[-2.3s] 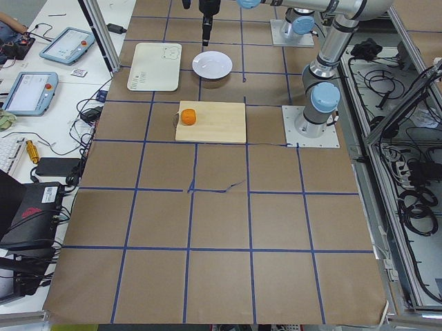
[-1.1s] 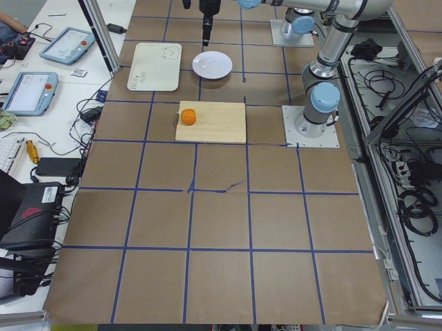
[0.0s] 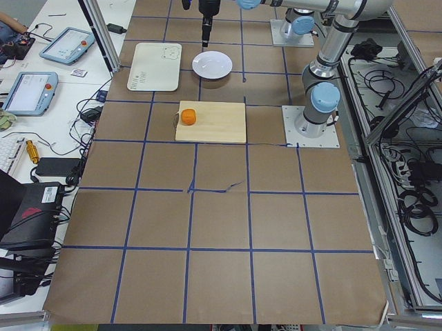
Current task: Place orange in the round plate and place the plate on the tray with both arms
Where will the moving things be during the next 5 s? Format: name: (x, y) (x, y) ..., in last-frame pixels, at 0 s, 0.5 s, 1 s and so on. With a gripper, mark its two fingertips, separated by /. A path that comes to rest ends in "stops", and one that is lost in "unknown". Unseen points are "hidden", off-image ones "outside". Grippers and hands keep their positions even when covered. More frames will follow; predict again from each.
orange: (189, 117) (189, 117) (189, 117) (189, 117) (189, 117) (194, 94) (199, 71) (204, 60) (206, 63) (209, 66) (210, 67)
right gripper: (205, 47)/(206, 43) (198, 72)/(200, 67) (192, 96)/(193, 90) (186, 118)/(188, 110) (189, 121)/(192, 113) (195, 99)/(197, 91) (200, 77)/(201, 69) (202, 64)/(203, 57) (199, 64)/(200, 57) (196, 63)/(197, 57) (195, 54)/(196, 49)

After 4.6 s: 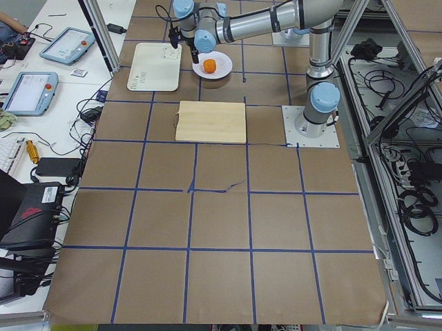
orange: (209, 66) (210, 67) (210, 68) (210, 68) (210, 68) (210, 68) (210, 68) (209, 68) (208, 68) (207, 67) (193, 62)
white round plate: (212, 65) (212, 65) (212, 65) (212, 65) (212, 65) (212, 65) (212, 65) (212, 65) (211, 64) (210, 64) (198, 59)
right gripper: (196, 63)/(197, 57) (195, 53)/(196, 48) (195, 45)/(196, 41) (199, 44)/(199, 41) stops
left gripper: outside outside outside (207, 49)/(208, 45) (207, 52)/(208, 47) (208, 57)/(209, 51) (209, 59)/(210, 53) (210, 60)/(212, 55) (211, 60)/(212, 56) (212, 59)/(213, 57) (201, 54)/(202, 52)

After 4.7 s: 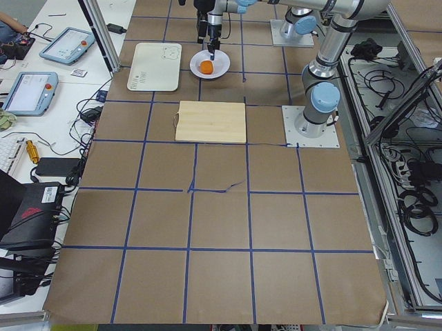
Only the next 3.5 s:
orange: (207, 67) (183, 58) (160, 50) (153, 52) (152, 58) (151, 64) stops
white round plate: (210, 63) (189, 56) (168, 48) (160, 49) (157, 55) (154, 61) stops
left gripper: (212, 59)/(213, 57) (193, 51)/(193, 49) (173, 42)/(174, 40) (165, 42)/(167, 40) (161, 44)/(166, 42) (157, 47)/(164, 44) outside outside

